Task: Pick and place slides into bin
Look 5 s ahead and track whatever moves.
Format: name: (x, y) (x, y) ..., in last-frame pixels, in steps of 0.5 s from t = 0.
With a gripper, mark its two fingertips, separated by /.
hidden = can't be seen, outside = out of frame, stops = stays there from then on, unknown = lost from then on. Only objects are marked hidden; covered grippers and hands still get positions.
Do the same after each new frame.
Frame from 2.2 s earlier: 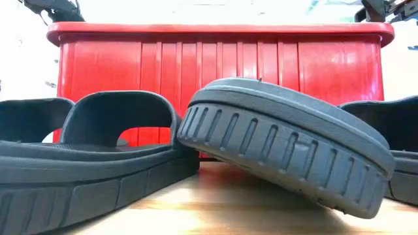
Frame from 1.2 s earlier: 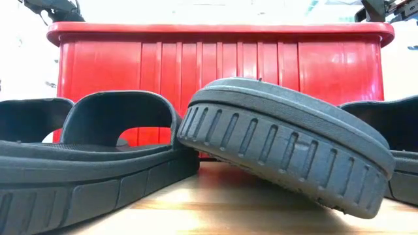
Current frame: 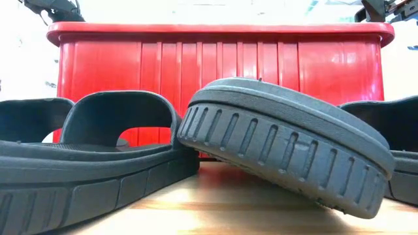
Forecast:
left gripper: (86, 23)/(76, 25) (95, 18)/(85, 20) (103, 11)/(95, 13) (118, 5)/(111, 6) (121, 1)/(115, 2) outside outside outside (134, 1)/(127, 2) (128, 4)/(122, 6) (126, 3)/(121, 5)
right gripper: (375, 27)/(383, 26) (375, 27)/(383, 26) (375, 26)/(383, 25) (373, 18)/(381, 18) outside outside outside outside (351, 13)/(357, 13) (341, 6)/(347, 6) outside

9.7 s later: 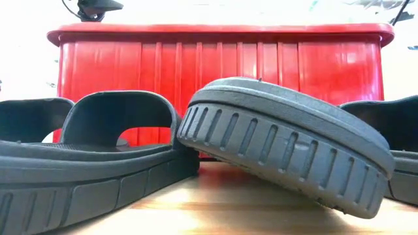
left gripper: (124, 5)/(120, 8) (122, 9)/(119, 12) (121, 12)/(117, 14) stops

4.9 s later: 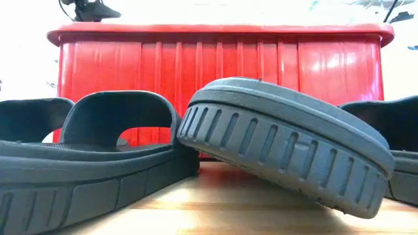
left gripper: (121, 14)/(118, 17) (121, 9)/(119, 18) (120, 4)/(121, 18) (120, 1)/(121, 19) (121, 3)/(121, 20) (123, 5)/(121, 22) stops
right gripper: outside outside outside (259, 57)/(269, 57) (257, 65)/(266, 65) (255, 73)/(264, 73) (257, 84)/(266, 84) (260, 86)/(269, 86) (263, 89)/(272, 89) (260, 90)/(280, 90) (259, 90)/(283, 90)

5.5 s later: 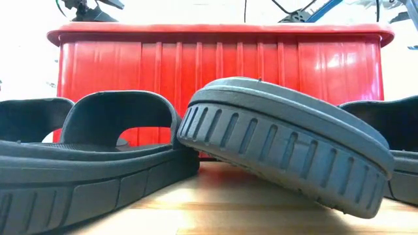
left gripper: (124, 7)/(120, 23) (124, 7)/(120, 23) (124, 7)/(120, 23) (121, 5)/(119, 19) (114, 5)/(110, 7) (114, 8)/(111, 11) (115, 9)/(112, 11) (116, 10)/(113, 13) stops
right gripper: (257, 90)/(285, 90) (267, 65)/(295, 65) (286, 31)/(316, 31) outside outside outside outside outside outside outside outside

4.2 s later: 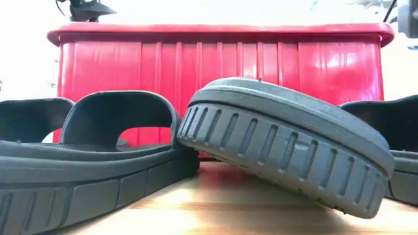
green slide sandal: hidden hidden (415, 74) (410, 12) hidden hidden hidden (241, 6) (256, 15) hidden hidden
left gripper: (117, 11)/(114, 14) (118, 12)/(114, 14) (118, 12)/(115, 15) (119, 13)/(116, 16) (119, 14)/(116, 17) (119, 14)/(116, 17) (120, 15)/(117, 18) (122, 14)/(118, 20) (124, 7)/(119, 23) (129, 18)/(114, 27) (135, 15)/(119, 25)
right gripper: outside outside outside outside outside outside outside outside (269, 17)/(278, 14) (256, 54)/(265, 54) (243, 78)/(252, 78)

